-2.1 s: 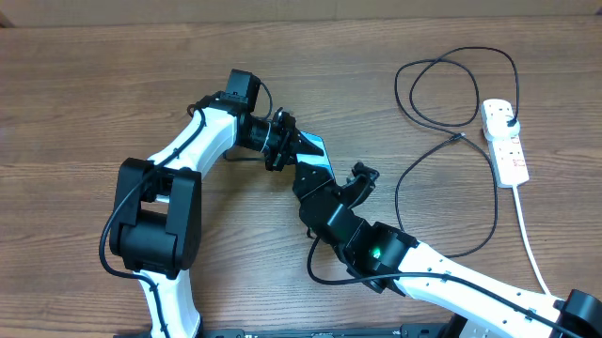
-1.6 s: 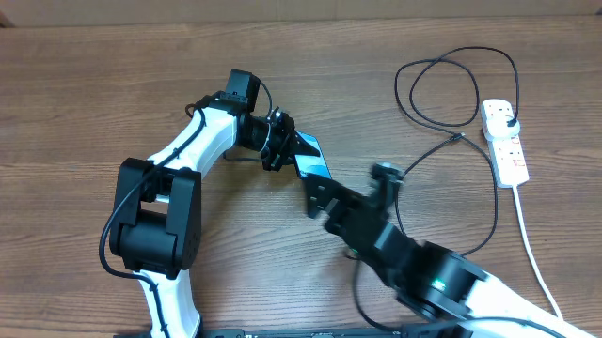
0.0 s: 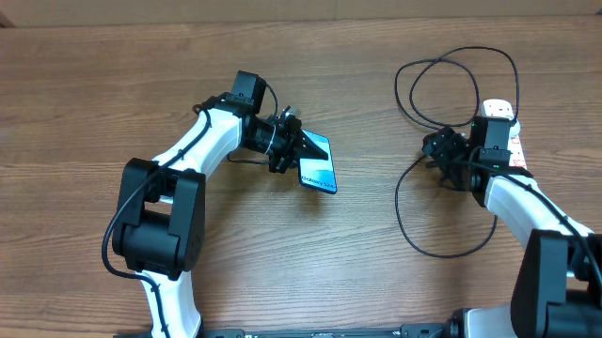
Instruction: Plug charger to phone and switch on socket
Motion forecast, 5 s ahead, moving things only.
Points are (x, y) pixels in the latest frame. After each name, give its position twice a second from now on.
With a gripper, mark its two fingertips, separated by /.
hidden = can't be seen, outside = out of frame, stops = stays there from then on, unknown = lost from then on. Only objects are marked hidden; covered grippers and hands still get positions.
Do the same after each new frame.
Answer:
blue Galaxy smartphone: (317, 161) (317, 162) (317, 162) (317, 162) (318, 161) (318, 161) (318, 161) (319, 157) (321, 147) (329, 141) (338, 140)
black charger cable plug: hidden hidden hidden hidden (426, 159) (407, 182) (385, 210) (358, 211) (341, 200) (331, 192) (332, 188)
robot's left gripper: (326, 158)/(326, 157) (325, 158)/(325, 158) (325, 158)/(325, 158) (325, 158)/(325, 158) (328, 157)/(328, 157) (329, 156)/(329, 156) (329, 156)/(329, 156) (331, 147)/(331, 147) (333, 138)/(333, 138) (342, 135)/(343, 135) (352, 133)/(352, 133)
robot's right gripper: (428, 140)/(448, 161) (430, 142)/(443, 156) (430, 140)/(441, 151) (437, 146)/(437, 146) (417, 169)/(417, 169) (398, 214)/(398, 214) (381, 243)/(381, 243) (352, 234)/(352, 234) (334, 229)/(334, 229) (330, 216)/(330, 216) (330, 214)/(330, 214)

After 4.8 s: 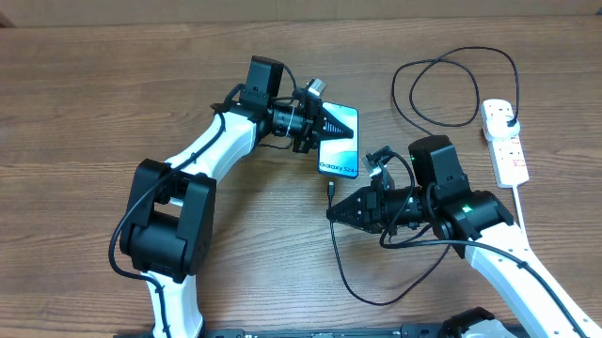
robot's right gripper: (330, 216)/(330, 216) (332, 211)/(332, 211) (333, 208)/(333, 208) (333, 206)/(333, 206) (332, 201)/(332, 201) (332, 197)/(332, 197) (338, 189)/(338, 189) (334, 201)/(348, 203) (334, 197)/(353, 199) (318, 201)/(337, 201) (320, 204)/(326, 205)

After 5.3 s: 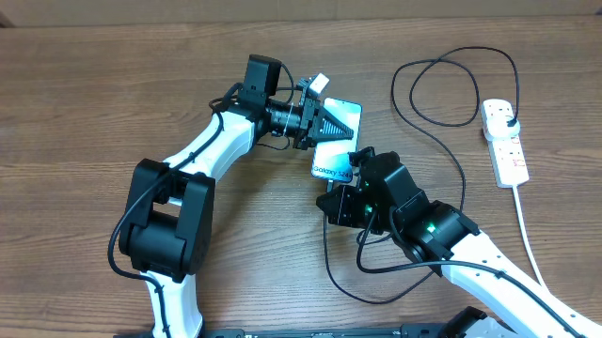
blue Galaxy smartphone: (337, 140) (333, 142) (330, 147) (337, 161) (343, 176) (327, 182) (311, 187) (288, 179) (283, 178) stops
black charger cable plug: (330, 186) (324, 189) (321, 193) (329, 206) (337, 219) (324, 222) (311, 226) (289, 218) (284, 218) stops
robot's left gripper: (352, 134)/(352, 134) (350, 134)/(350, 134) (345, 140)/(345, 140) (347, 147)/(347, 147) (357, 172)/(358, 172) (335, 173)/(336, 173) (316, 183)/(316, 183) (290, 172)/(290, 172) (282, 178)/(291, 176) (276, 180)/(292, 177) (272, 179)/(295, 174)
robot's right gripper: (321, 201)/(321, 201) (314, 199)/(315, 199) (313, 202)/(314, 202) (325, 191)/(347, 193) (386, 198)/(419, 206) (394, 208)/(432, 220) stops

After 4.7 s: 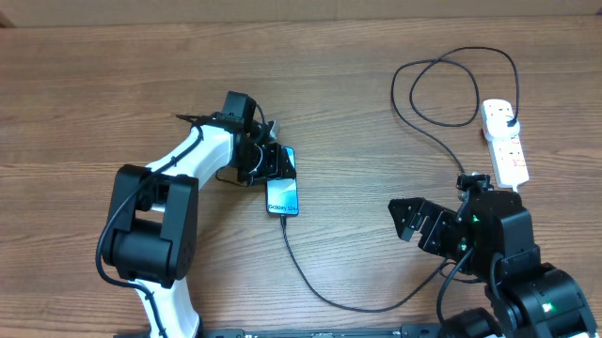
robot's left gripper: (275, 180)/(293, 176) (271, 178)/(295, 174) (266, 177)/(293, 173) (233, 191)/(274, 187) (168, 197)/(226, 196) (147, 219)/(208, 218) (143, 221)/(205, 219) (122, 242)/(187, 238) (92, 273)/(160, 259) stops
robot's right gripper: (393, 206)/(433, 219) (393, 206)/(433, 219) (393, 206)/(433, 219) (406, 207)/(427, 214) (430, 212)/(431, 213) (504, 172)/(505, 173) (534, 157)/(534, 157) (542, 132)/(542, 132) (526, 133)/(526, 133) (527, 134)/(527, 134) (526, 138)/(526, 138)

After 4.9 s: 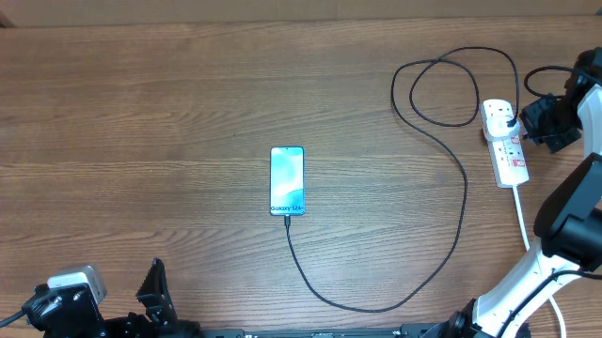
robot's right gripper: (528, 137)/(528, 137) (522, 142)/(522, 142) (522, 142)/(522, 142) (522, 142)/(522, 142) (523, 140)/(523, 140) (517, 140)/(517, 140) (518, 140)/(518, 140) (515, 140)/(515, 140) (513, 142)/(513, 142) (537, 147)/(537, 147) outside

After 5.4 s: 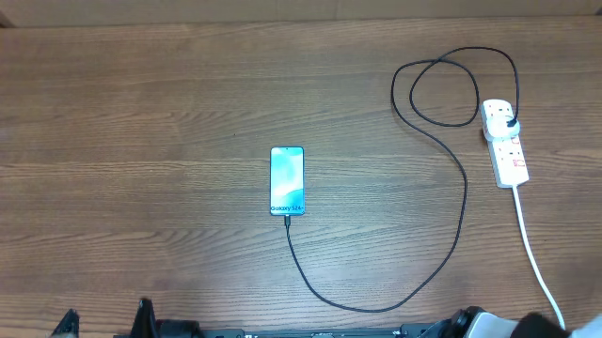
robot's left gripper: (77, 311)/(146, 297) (82, 328)/(150, 313) outside/(155, 336) outside outside outside (122, 239)/(177, 231) (162, 197)/(208, 194) stops
robot's right gripper: outside outside outside outside (560, 211)/(570, 195) outside outside outside outside outside outside

